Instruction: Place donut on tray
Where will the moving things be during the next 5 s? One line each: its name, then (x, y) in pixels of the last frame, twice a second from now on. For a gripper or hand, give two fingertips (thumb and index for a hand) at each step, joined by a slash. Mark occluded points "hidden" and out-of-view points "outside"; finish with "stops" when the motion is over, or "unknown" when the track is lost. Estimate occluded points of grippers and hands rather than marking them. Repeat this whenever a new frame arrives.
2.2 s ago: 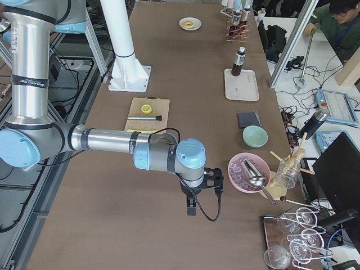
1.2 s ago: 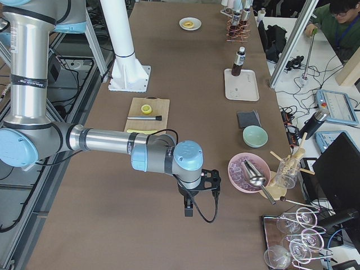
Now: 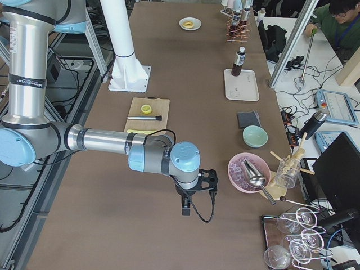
human hand on the left: (315, 30)/(310, 35) (315, 30)/(310, 36) (315, 30)/(309, 36) (315, 30)/(309, 36) (315, 30)/(310, 36) (315, 29)/(310, 36) (315, 29)/(310, 36) (314, 28)/(308, 37) (316, 25)/(312, 31) (321, 18)/(322, 18) (325, 14)/(328, 10)
robot's left gripper: outside outside outside/(202, 1) (201, 8)/(199, 12) (196, 13)/(193, 16) (193, 15)/(191, 17) (192, 16)/(191, 18) (192, 18)/(190, 19) (192, 19)/(191, 19) (192, 19)/(192, 19) (197, 18)/(197, 18)
robot's right gripper: (187, 188)/(187, 210) (189, 182)/(188, 204) (191, 172)/(193, 193) stops

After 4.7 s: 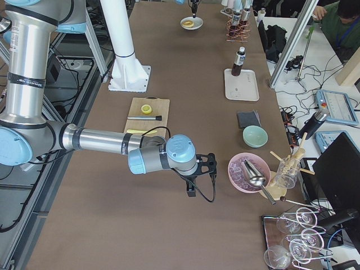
white plate: (192, 23) (195, 29) (198, 35) (201, 41) (197, 53) (193, 64) (189, 74) (188, 75) stops
yellow glazed donut: (188, 24) (191, 30) (194, 36) (196, 43) hidden hidden hidden hidden hidden hidden hidden
human hand on the left: (323, 15)/(326, 12) (326, 13)/(330, 9) (329, 11)/(333, 5) (332, 10)/(336, 1) (332, 10)/(338, 1) (333, 10)/(339, 1) stops
robot's left gripper: (195, 18)/(195, 18) (199, 20)/(199, 20) (198, 29)/(198, 29) (200, 34)/(200, 34) (198, 48)/(198, 48) (190, 61)/(190, 61) (185, 66)/(185, 66) (183, 68)/(183, 68) stops
robot's right gripper: (192, 171)/(193, 191) (193, 169)/(194, 190) (196, 156)/(195, 175) (198, 134)/(195, 151) (199, 116)/(195, 132) (202, 97)/(196, 111) (200, 88)/(194, 101) (193, 86)/(189, 96) (188, 86)/(185, 93) stops

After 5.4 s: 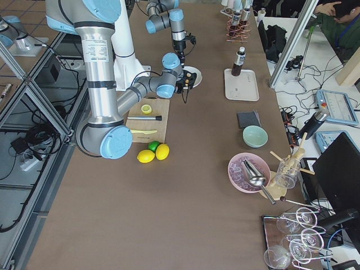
white plate: (187, 78) (191, 78) (195, 78) (207, 78) (225, 80) (242, 81) (243, 83) (242, 85) stops
yellow glazed donut: hidden hidden (200, 83) (209, 83) (225, 84) (241, 84) (243, 86) (242, 88) stops
robot's left gripper: (182, 68)/(182, 68) (182, 67)/(182, 68) (185, 57)/(184, 61) (198, 43)/(195, 48) (203, 33)/(200, 38) (204, 26)/(200, 31) (204, 25)/(200, 28) (204, 24)/(200, 28) (208, 13)/(203, 16) outside/(207, 2) outside
robot's right gripper: (184, 87)/(183, 91) (185, 88)/(185, 89) (187, 89)/(187, 90) (197, 91)/(197, 91) (217, 89)/(216, 90) (231, 87)/(231, 87) (234, 86)/(231, 88) (236, 82)/(226, 90) (227, 94)/(220, 103) (222, 122)/(219, 135) (206, 160)/(208, 179)

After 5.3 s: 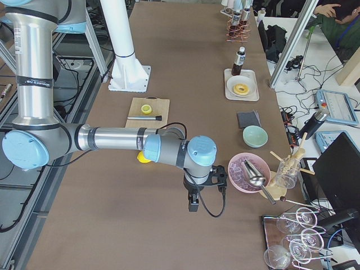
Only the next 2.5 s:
human hand on the left: (333, 12)/(340, 6) (333, 10)/(340, 3) (332, 9)/(339, 1) (334, 9)/(340, 1) (330, 16)/(332, 12) (325, 24)/(322, 27)
robot's right gripper: (195, 179)/(197, 200) (187, 190)/(187, 212) stops

